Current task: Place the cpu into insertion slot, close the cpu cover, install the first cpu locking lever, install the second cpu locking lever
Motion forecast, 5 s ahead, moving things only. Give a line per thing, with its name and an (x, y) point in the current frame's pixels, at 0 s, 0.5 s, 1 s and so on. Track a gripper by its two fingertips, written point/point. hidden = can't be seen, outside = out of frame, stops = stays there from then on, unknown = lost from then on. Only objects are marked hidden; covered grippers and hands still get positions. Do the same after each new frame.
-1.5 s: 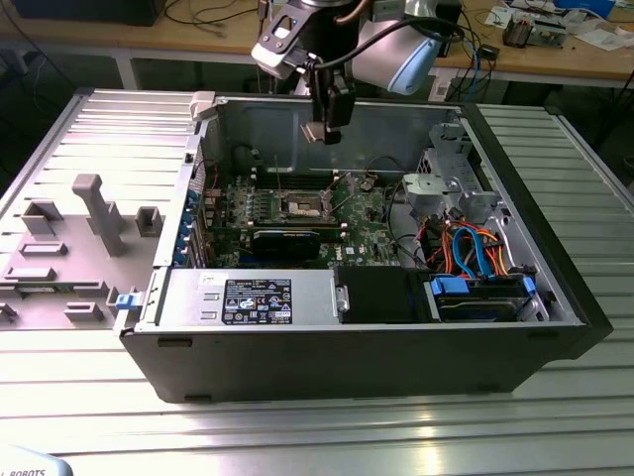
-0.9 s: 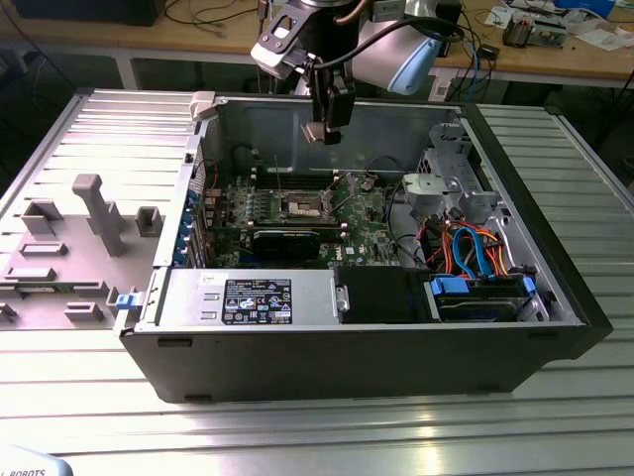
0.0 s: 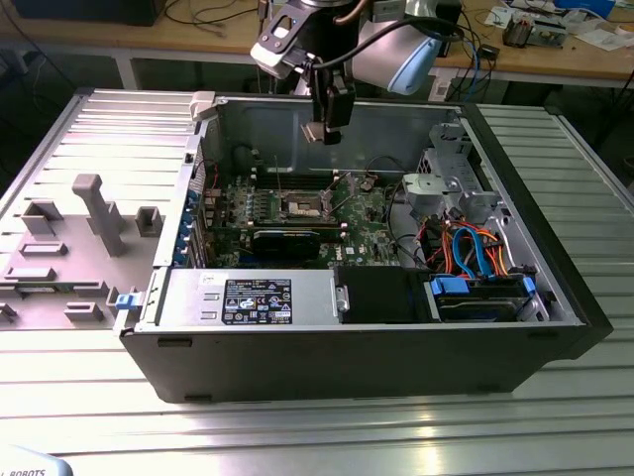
silver CPU chip: (318, 132) (318, 132) (319, 133) (319, 134) (319, 137) (317, 143) (316, 149) (314, 152) stops
gripper: (330, 142)/(321, 124) (330, 142)/(321, 124) (329, 143)/(322, 125) (328, 144)/(324, 126) (326, 149)/(323, 130) (326, 154)/(322, 136) (325, 159)/(321, 141) (317, 165)/(314, 146) stops

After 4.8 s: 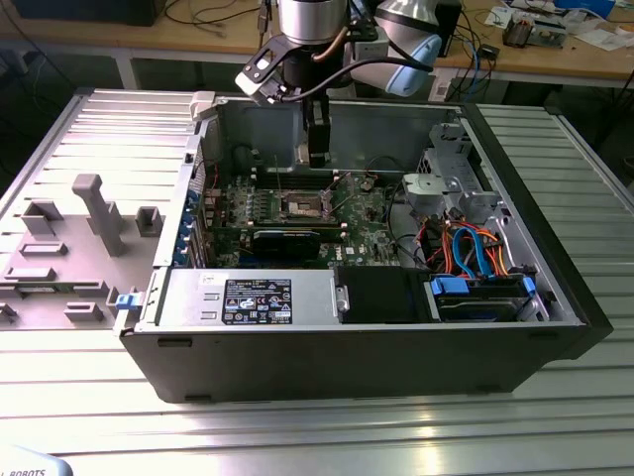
silver CPU chip: (311, 154) (311, 157) (310, 163) (310, 169) (309, 175) (308, 180) (308, 180) (308, 180) (308, 182) (307, 187) (306, 192)
gripper: (317, 165)/(314, 147) (316, 168)/(314, 150) (316, 174)/(313, 155) (315, 179)/(313, 161) (315, 185)/(312, 167) (314, 191)/(312, 173) (314, 192)/(312, 173) (314, 192)/(312, 173) (314, 193)/(312, 175) (313, 198)/(310, 179) (311, 203)/(309, 184)

